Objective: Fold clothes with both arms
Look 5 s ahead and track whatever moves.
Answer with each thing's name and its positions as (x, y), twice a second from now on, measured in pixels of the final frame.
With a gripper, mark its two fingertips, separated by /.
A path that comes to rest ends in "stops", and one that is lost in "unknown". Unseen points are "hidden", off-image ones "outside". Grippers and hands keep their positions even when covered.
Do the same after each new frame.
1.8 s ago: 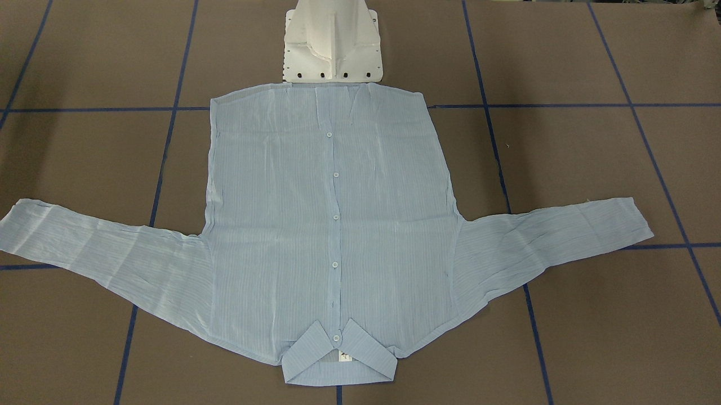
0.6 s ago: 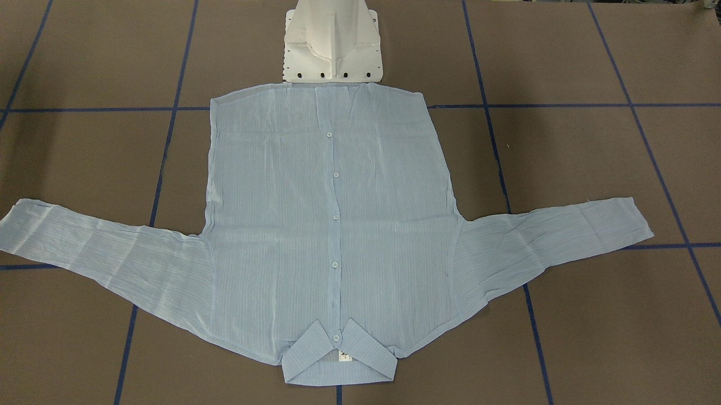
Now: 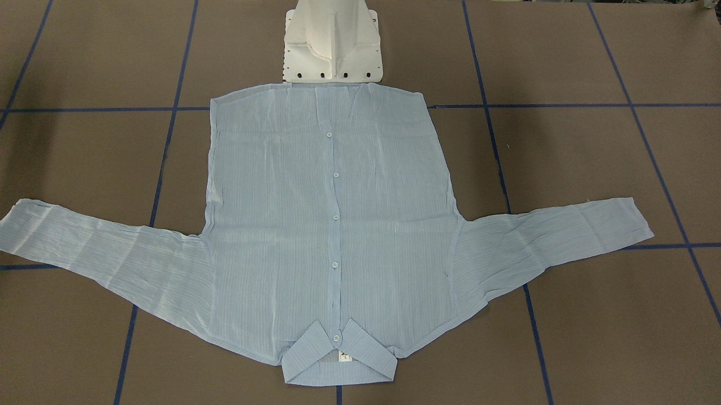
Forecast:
light blue button-up shirt: (327, 233) (327, 233) (327, 233) (327, 233) (327, 233) (327, 233) (327, 233) (328, 233) (331, 233) (334, 233) (345, 233)
robot's right gripper: outside outside (4, 225)/outside (14, 225)/outside (17, 224)/outside (18, 223)/outside (18, 224)/outside (10, 227)/(5, 229) (12, 229)/(11, 229) (37, 223)/(37, 223) (107, 214)/(106, 214)

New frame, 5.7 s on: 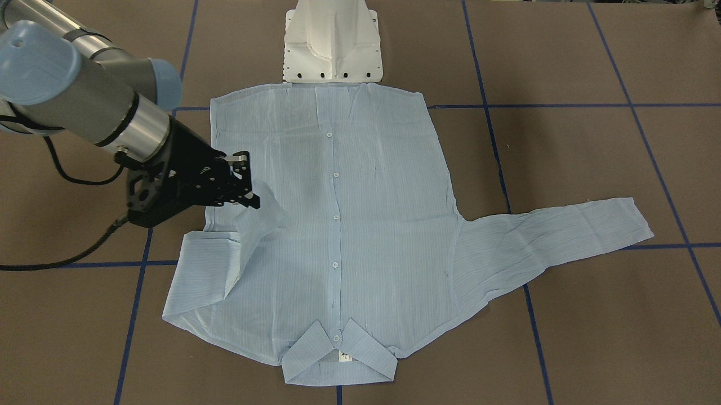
robot's left gripper: outside outside outside outside outside outside (720, 193)/(686, 199) (699, 198)/(666, 204) (667, 202)/(634, 205) (649, 208)/(618, 211) (651, 214)/(623, 218)
robot's right gripper: (267, 207)/(267, 207) (356, 219)/(356, 219) (394, 230)/(394, 231) (428, 227)/(400, 239) (422, 225)/(381, 240) (304, 237)/(257, 249) (156, 246)/(104, 263) (94, 229)/(40, 248) (89, 222)/(36, 241) (91, 220)/(37, 239) (96, 207)/(42, 226)

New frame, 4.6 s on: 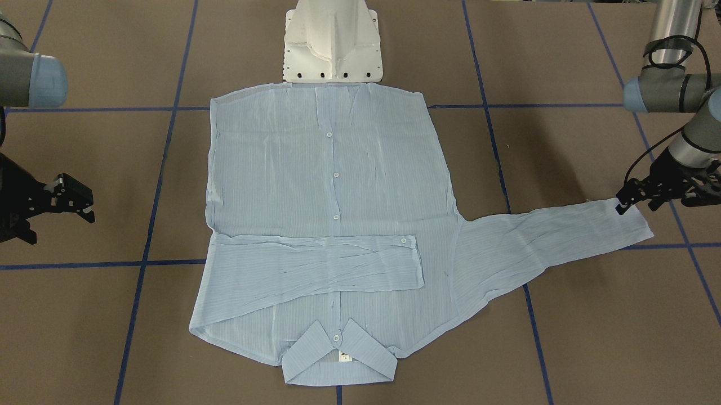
light blue button-up shirt: (367, 233) (368, 233) (368, 233) (368, 233) (368, 233) (368, 233) (362, 232) (349, 232) (335, 231) stops
robot's left gripper: (650, 210)/(619, 213) (651, 214)/(624, 217) (649, 214)/(627, 217) (646, 216)/(629, 218) (636, 219)/(634, 219) (629, 216)/(629, 216) (611, 214)/(611, 214) (521, 216)/(521, 216) (409, 203)/(409, 203) (381, 210)/(380, 210) (349, 231)/(349, 231)
robot's right gripper: (91, 219)/(38, 238) (97, 206)/(43, 225) (101, 204)/(47, 224) (102, 205)/(48, 224) (101, 206)/(47, 225) (97, 205)/(43, 224) (85, 203)/(33, 219) (62, 195)/(10, 211) (49, 194)/outside stops

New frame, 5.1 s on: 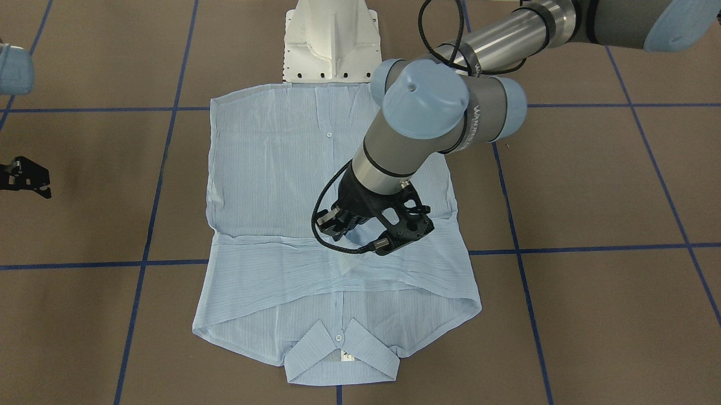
robot's left gripper: (335, 237)/(335, 237) (302, 241)/(302, 241) (263, 227)/(253, 229) (279, 222)/(236, 230) (313, 218)/(272, 226) (375, 190)/(335, 192) (433, 158)/(393, 156) (461, 147)/(421, 143) (492, 143)/(454, 137) stops
robot's right gripper: (47, 195)/outside (48, 195)/outside (49, 196)/outside (50, 196)/outside (65, 193)/(13, 206) (110, 190)/(64, 201) (147, 172)/(104, 180) (188, 148)/(147, 154) (223, 130)/(185, 134) (242, 114)/(206, 116) (237, 110)/(201, 111)

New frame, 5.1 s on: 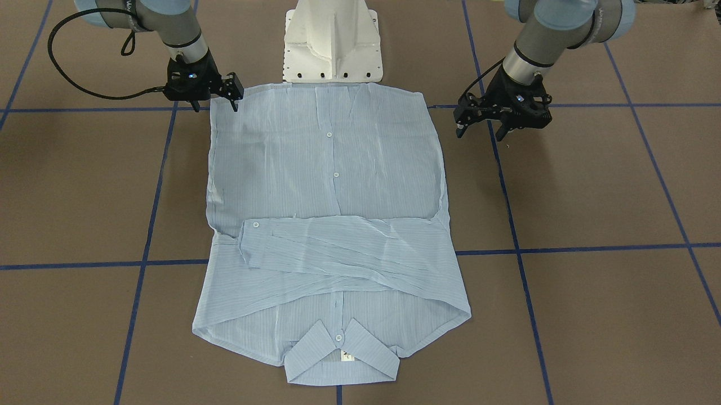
robot's left gripper: (494, 140)/(457, 136) (490, 140)/(454, 136) (490, 139)/(454, 136) (490, 139)/(453, 135) (490, 139)/(453, 135) (490, 139)/(453, 135) (490, 139)/(454, 135) (490, 139)/(454, 135) (490, 138)/(453, 135) (461, 122)/(428, 123) (438, 106)/(407, 110)
robot's right gripper: (233, 111)/(198, 111) (231, 112)/(196, 112) (229, 111)/(200, 111) (226, 110)/(201, 109) (225, 108)/(203, 108) (223, 108)/(206, 108) (222, 108)/(206, 108) (216, 107)/(215, 107) stops

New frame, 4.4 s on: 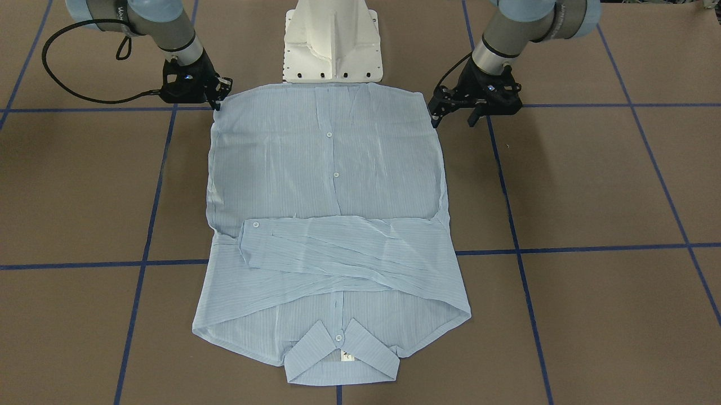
robot's left gripper: (467, 125)/(433, 126) (438, 107)/(407, 110) (438, 105)/(409, 110) (433, 102)/(407, 106) (430, 102)/(409, 106) (429, 101)/(410, 105) (427, 101)/(411, 104) (424, 101)/(410, 104) (413, 101)/(413, 101) (412, 98)/(412, 98) (421, 103)/(421, 103)

